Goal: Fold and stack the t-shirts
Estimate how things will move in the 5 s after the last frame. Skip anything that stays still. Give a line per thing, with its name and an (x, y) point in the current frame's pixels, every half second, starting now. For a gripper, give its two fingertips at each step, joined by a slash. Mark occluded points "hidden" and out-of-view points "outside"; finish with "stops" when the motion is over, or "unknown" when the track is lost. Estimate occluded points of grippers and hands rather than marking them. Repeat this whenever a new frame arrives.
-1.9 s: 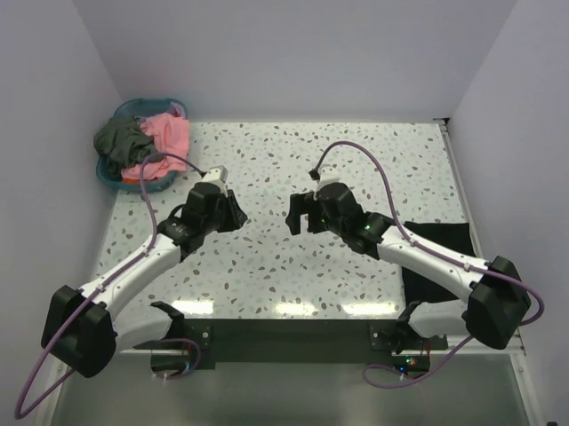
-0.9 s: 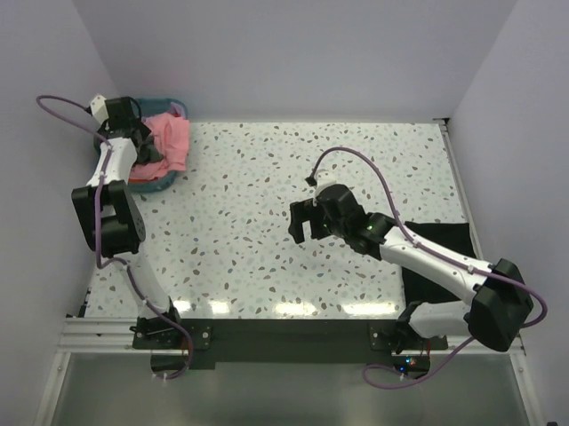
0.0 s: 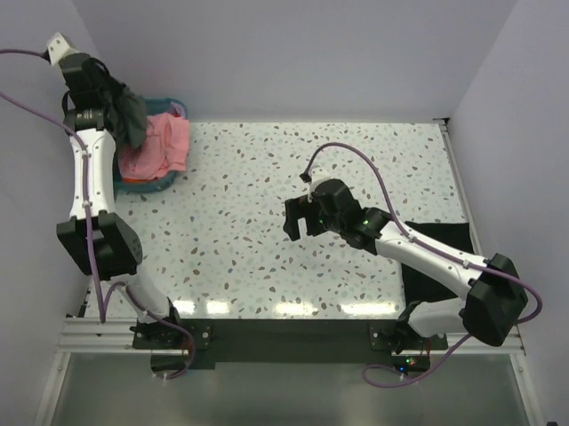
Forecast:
dark grey-green t-shirt: (123, 120) (194, 118) (254, 204) (255, 205) (263, 205) (273, 204) (292, 208) (297, 209) (297, 209) (300, 209) (295, 209)
robot's left gripper: (113, 80)/(113, 80) (159, 30)/(159, 29) (226, 158)/(241, 151) (218, 208)/(227, 204) (227, 229)/(240, 224) (253, 236)/(253, 236) (263, 217)/(272, 215) (274, 205)/(288, 203) (285, 209)/(292, 209) (268, 199)/(268, 199) (204, 190)/(204, 190)
robot's right gripper: (284, 228)/(311, 217) (292, 211)/(321, 201) (295, 216)/(324, 207) (271, 236)/(296, 227) (260, 253)/(283, 247) (296, 240)/(296, 240) (340, 216)/(340, 216) (343, 225)/(343, 225) (342, 226)/(342, 226) (350, 221)/(350, 221) (367, 199)/(367, 199)

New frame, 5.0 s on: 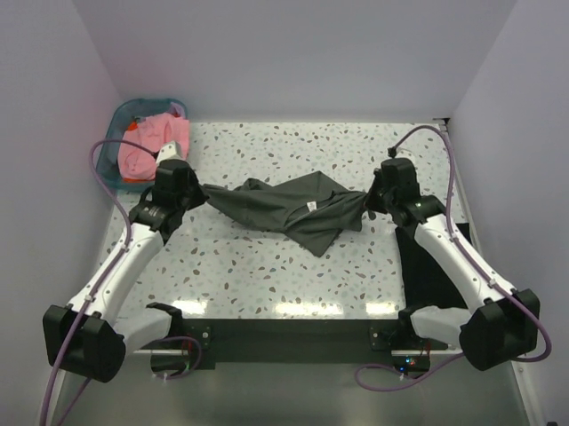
dark grey-green t-shirt: (294, 209) (298, 187) (256, 147) (226, 138) (268, 170) (277, 178) (277, 178) (277, 178) (277, 178) (281, 177) (285, 181)
robot's left gripper: (203, 190)/(203, 190) (184, 148)/(184, 148) (151, 76)/(151, 76) (244, 123)/(244, 123) (312, 218)/(326, 219) (208, 206)/(217, 200) (190, 227)/(199, 219) (191, 226)/(196, 221) (195, 222)/(195, 222) (192, 211)/(192, 211) (159, 181)/(159, 181)
robot's right gripper: (367, 198)/(367, 198) (382, 162)/(382, 162) (314, 78)/(314, 78) (328, 73)/(330, 74) (349, 164)/(368, 178) (352, 207)/(365, 214) (351, 206)/(361, 211) (350, 205)/(363, 212) (353, 200)/(363, 205) (363, 202)/(363, 202) (396, 165)/(396, 165)

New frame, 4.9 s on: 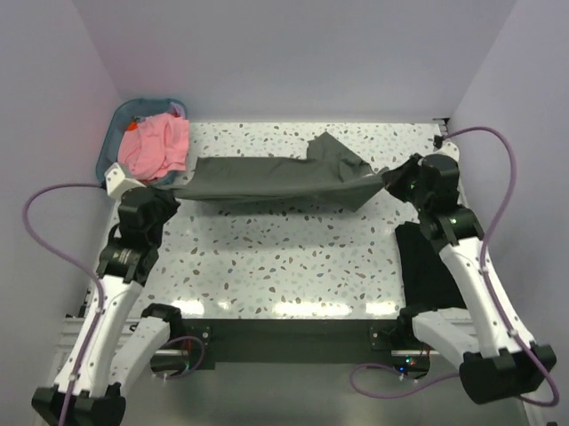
dark grey-green t-shirt: (286, 178) (280, 197) (280, 165) (283, 104) (284, 166) (286, 178) (286, 180) (286, 181) (286, 192) (286, 191) (285, 184)
robot's left gripper: (169, 191)/(169, 191) (133, 139)/(133, 139) (185, 76)/(185, 76) (171, 83)/(171, 83) (196, 207)/(196, 207) (200, 226)/(200, 226) (201, 231)/(201, 231) (201, 233)/(201, 233) (192, 240)/(192, 240) (194, 223)/(194, 223) (198, 200)/(198, 200)
robot's right gripper: (386, 174)/(386, 174) (415, 113)/(415, 113) (363, 71)/(363, 71) (380, 89)/(380, 89) (366, 190)/(366, 190) (365, 211)/(381, 220) (349, 251)/(364, 256) (349, 247)/(355, 249) (362, 255)/(362, 255) (355, 234)/(355, 234) (358, 205)/(358, 205)

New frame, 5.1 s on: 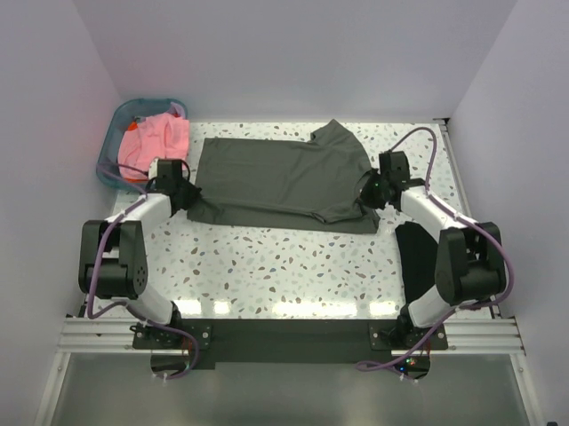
robot's left gripper: (198, 196)/(198, 196) (199, 188)/(199, 188) (200, 189)/(200, 189) (195, 189)/(196, 189) (195, 192)/(204, 183) (192, 195)/(201, 185) (201, 204)/(209, 196) (202, 202)/(209, 195) (203, 204)/(210, 197) (205, 205)/(212, 198) (213, 204)/(220, 198)
robot's right gripper: (357, 200)/(357, 200) (355, 196)/(355, 196) (352, 186)/(352, 186) (353, 186)/(353, 186) (351, 179)/(356, 182) (337, 192)/(347, 196) (324, 203)/(335, 207) (326, 195)/(326, 195) (321, 187)/(321, 187) (313, 180)/(317, 181) (319, 174)/(332, 174)

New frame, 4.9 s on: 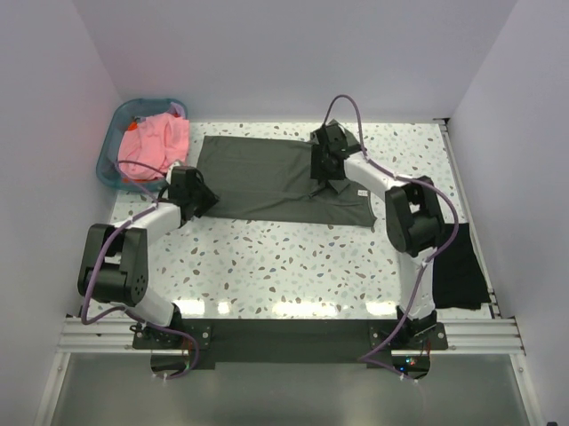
dark grey-green t-shirt: (284, 178) (284, 178) (284, 178) (284, 178) (284, 178) (284, 178) (284, 178) (284, 178) (284, 183) (284, 198) (284, 230)
robot's left gripper: (210, 205)/(218, 198) (224, 200)/(232, 194) (226, 205)/(234, 199) (226, 207)/(234, 201) (220, 203)/(230, 196) (188, 214)/(200, 201) (181, 225)/(192, 212) (184, 216)/(193, 206) (190, 211)/(190, 210) (181, 238)/(181, 238) (171, 261)/(179, 246)
robot's right gripper: (316, 176)/(330, 176) (337, 190)/(339, 190) (338, 190)/(339, 190) (339, 174)/(341, 175) (336, 163)/(349, 168) (356, 202)/(374, 210) (355, 218)/(372, 227) (355, 219)/(370, 227) (367, 217)/(367, 217) (373, 232)/(373, 232) (366, 254)/(389, 267)

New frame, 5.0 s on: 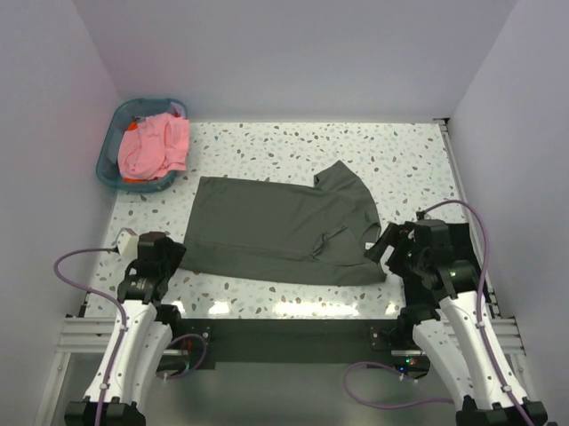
dark grey-green t-shirt: (284, 231) (284, 231) (284, 231) (284, 231) (285, 231) (285, 227) (284, 217) (284, 219) (283, 223) (283, 227) (283, 231)
robot's left gripper: (171, 261)/(179, 245) (176, 193)/(188, 182) (198, 181)/(209, 175) (203, 183)/(210, 178) (206, 181)/(207, 181) (209, 177)/(209, 177) (207, 163)/(207, 163) (206, 172)/(206, 172) (201, 178)/(201, 178) (195, 191)/(195, 191) (193, 206)/(193, 206)
robot's right gripper: (366, 254)/(389, 267) (357, 182)/(377, 189) (347, 154)/(359, 156) (345, 164)/(356, 166) (346, 169)/(351, 169) (352, 160)/(352, 160) (352, 151)/(352, 151) (357, 162)/(357, 162) (364, 180)/(364, 180) (366, 193)/(366, 193) (367, 212)/(367, 212)

